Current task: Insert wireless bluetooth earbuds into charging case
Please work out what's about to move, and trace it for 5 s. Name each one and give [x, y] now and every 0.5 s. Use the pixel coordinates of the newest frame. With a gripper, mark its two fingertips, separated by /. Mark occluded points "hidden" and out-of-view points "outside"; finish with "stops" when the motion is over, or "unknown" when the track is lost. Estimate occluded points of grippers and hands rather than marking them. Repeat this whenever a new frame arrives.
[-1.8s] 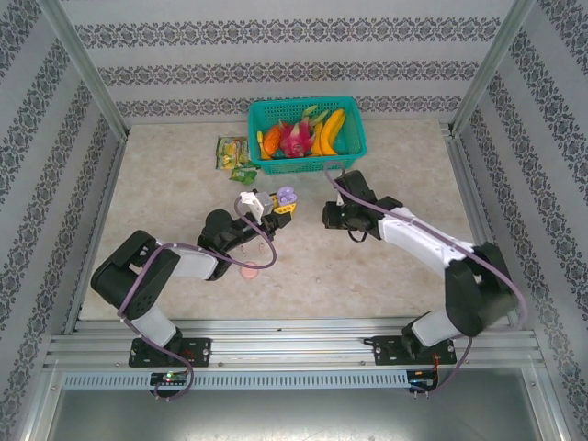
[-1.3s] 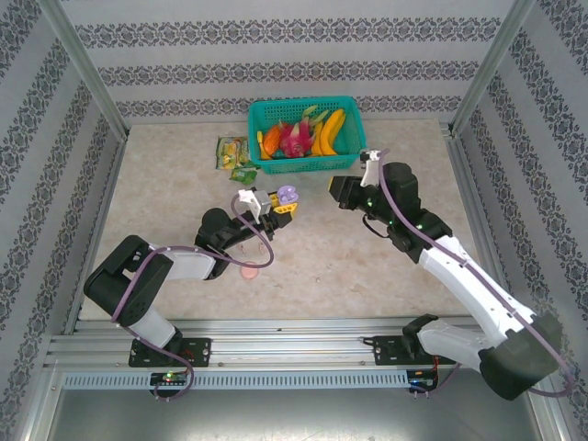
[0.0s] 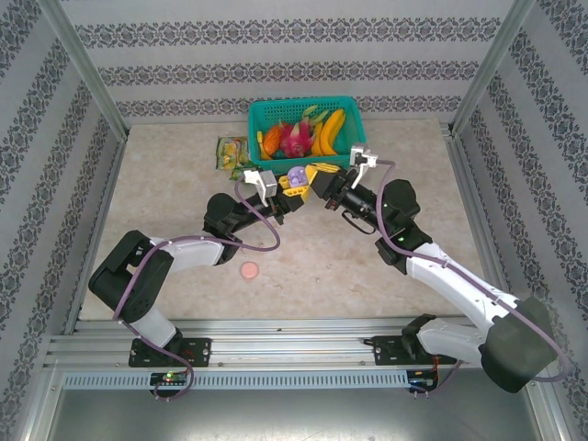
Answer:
purple charging case: [297, 176] [296, 176] [296, 175] [297, 176] [298, 176] [300, 178] [303, 185] [310, 195] [315, 198] hidden hidden
purple earbud: [304, 170] [302, 171] [300, 172] [301, 173] [302, 175] [303, 179] [307, 187] [314, 198] hidden hidden hidden
robot's left gripper: [307, 179]/[310, 186] [307, 178]/[310, 185] [307, 179]/[310, 185] [308, 180]/[311, 186] [308, 180]/[311, 187] [307, 179]/[310, 186] [309, 188]/[312, 194] [317, 201]/[319, 207] [319, 203]/[321, 209] [324, 194]/[327, 199] [336, 190]/[339, 191]
robot's right gripper: [308, 166]/[311, 165] [304, 170]/[306, 169] [305, 169]/[307, 168] [305, 172]/[307, 171] [303, 174]/[308, 171] [305, 174]/[316, 170] [335, 143]/[345, 144] [319, 163]/[325, 165] [307, 181]/[313, 182] [335, 187]/[342, 190] [347, 204]/[355, 207]

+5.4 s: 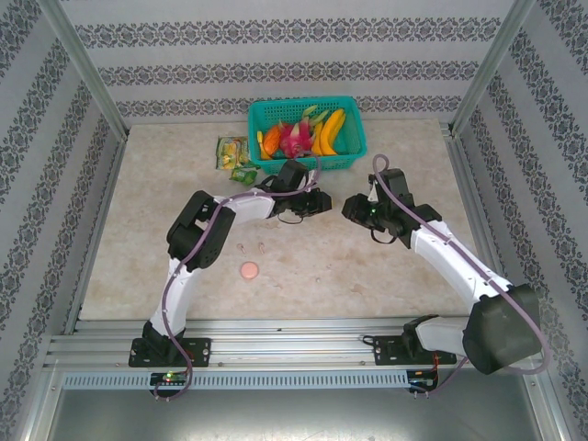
robot's left gripper: [329, 207]/[333, 206] [322, 206]/[327, 204] [311, 201]/[332, 193] [273, 183]/[301, 180] [209, 193]/[242, 186] [153, 213]/[177, 189] [153, 219]/[175, 193] [154, 222]/[176, 196] [156, 222]/[178, 197] [164, 221]/[186, 197] [199, 217]/[221, 197]
robot's right gripper: [345, 206]/[353, 210] [342, 207]/[352, 212] [338, 206]/[351, 211] [318, 217]/[338, 221] [263, 243]/[287, 237] [239, 266]/[262, 256] [236, 270]/[258, 262] [238, 272]/[257, 266] [244, 273]/[259, 268] [277, 264]/[292, 260] [312, 249]/[327, 250]

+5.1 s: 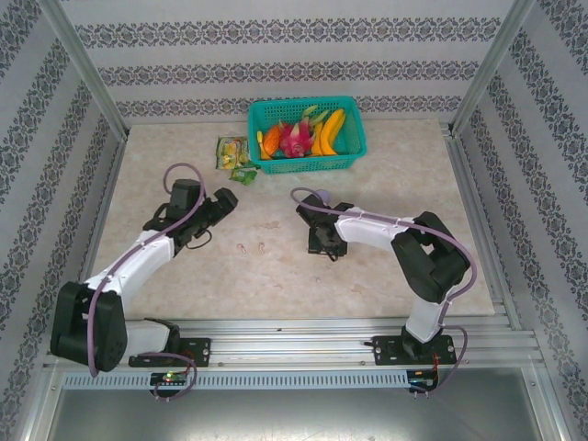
pink charging case: hidden [327, 231] [331, 230] [332, 227] [331, 224] [329, 223] [328, 223] [327, 222] [327, 221] [325, 219] [320, 216]
robot's left gripper: [210, 217]/[233, 199] [257, 226]/[279, 214] [295, 234]/[314, 229] [304, 228]/[323, 227] [312, 233]/[326, 234] [316, 230]/[328, 230] [319, 225]/[330, 224] [323, 221]/[331, 220] [325, 220]/[329, 220] [322, 223]/[326, 222] [320, 216]/[325, 217]
robot's right gripper: [316, 247]/[330, 248] [321, 227]/[335, 233] [326, 223]/[337, 232] [327, 217]/[337, 227] [326, 214]/[334, 226] [324, 215]/[332, 226] [323, 212]/[330, 224] [321, 211]/[328, 224] [321, 211]/[328, 223] [326, 196]/[337, 221] [342, 191]/[360, 213]

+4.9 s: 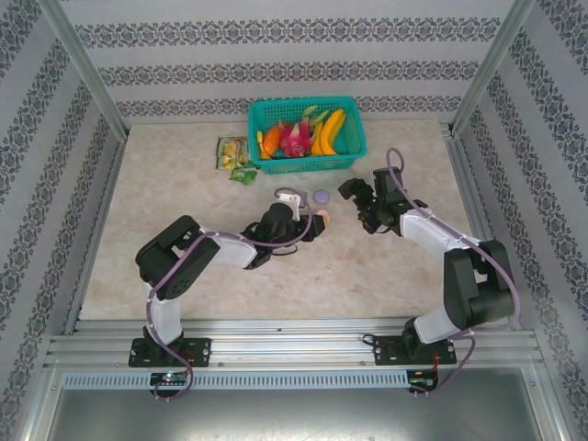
pink charging case: [322, 218] [312, 208] [309, 211] [308, 211] [307, 211] [306, 211] [308, 210] [311, 209] stops
robot's left gripper: [322, 219]/[326, 219] [311, 209]/[315, 210] [308, 213]/[311, 214] [307, 212]/[310, 213] [305, 213]/[308, 214] [305, 212]/[308, 213] [308, 213]/[310, 213] [311, 209]/[313, 209] stops
robot's right gripper: [342, 191]/[358, 214] [331, 202]/[351, 214] [326, 211]/[347, 214] [319, 216]/[338, 217] [314, 212]/[332, 214] [313, 210]/[330, 214] [330, 200]/[341, 203] [322, 209]/[330, 210] [318, 208]/[324, 209] stops

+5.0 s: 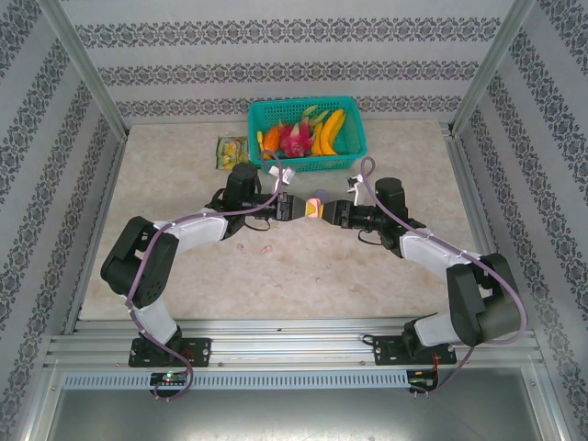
pink charging case: [312, 208] [313, 207] [312, 205] [313, 205] [315, 208] [316, 201] [317, 191] [318, 180] [320, 184] [318, 191] [313, 198]
robot's left gripper: [313, 209]/[315, 209] [313, 208]/[314, 208] [311, 206]/[313, 206] [310, 206]/[314, 206] [302, 207]/[314, 207] [271, 181]/[297, 184] [234, 185]/[267, 191] [233, 167]/[266, 178] [255, 179]/[282, 194] [279, 203]/[296, 217] [286, 214]/[298, 224]
robot's right gripper: [316, 209]/[322, 210] [316, 211]/[320, 211] [314, 207]/[318, 208] [315, 206]/[316, 206] [318, 210]/[319, 210] [322, 200]/[323, 200] [325, 190]/[326, 190] [325, 178]/[326, 178] [330, 176]/[330, 176] [317, 190]/[318, 189] [317, 202]/[317, 202]

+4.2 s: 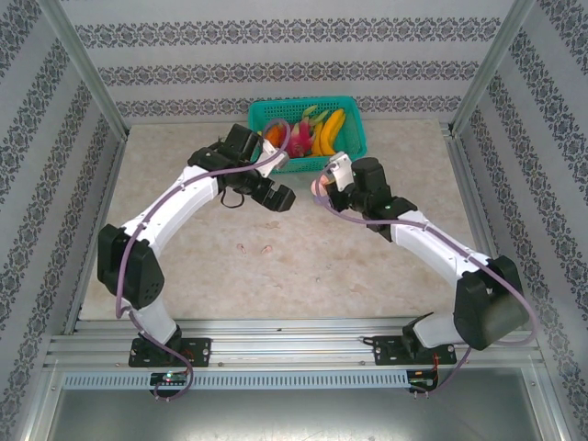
pink charging case: [321, 186] [316, 193] [311, 200] [307, 206] [305, 206] [305, 207] [305, 208] [300, 207] [274, 195] [244, 191] [227, 185]
robot's left gripper: [268, 185]/[291, 201] [283, 208]/[297, 221] [287, 215]/[298, 224] [292, 214]/[301, 221] [297, 217]/[304, 222] [300, 219]/[304, 222] [301, 220]/[304, 222] [299, 218]/[302, 220] [272, 202]/[275, 204] [241, 193]/[246, 195] [229, 193]/[235, 194]
robot's right gripper: [328, 182]/[329, 181] [318, 198]/[319, 197] [315, 203]/[315, 203] [311, 205]/[312, 204] [310, 206]/[310, 206] [309, 207]/[310, 207] [309, 208]/[310, 207] [316, 207]/[334, 195] [327, 204]/[358, 195] [306, 197]/[334, 196] [266, 207]/[292, 212]

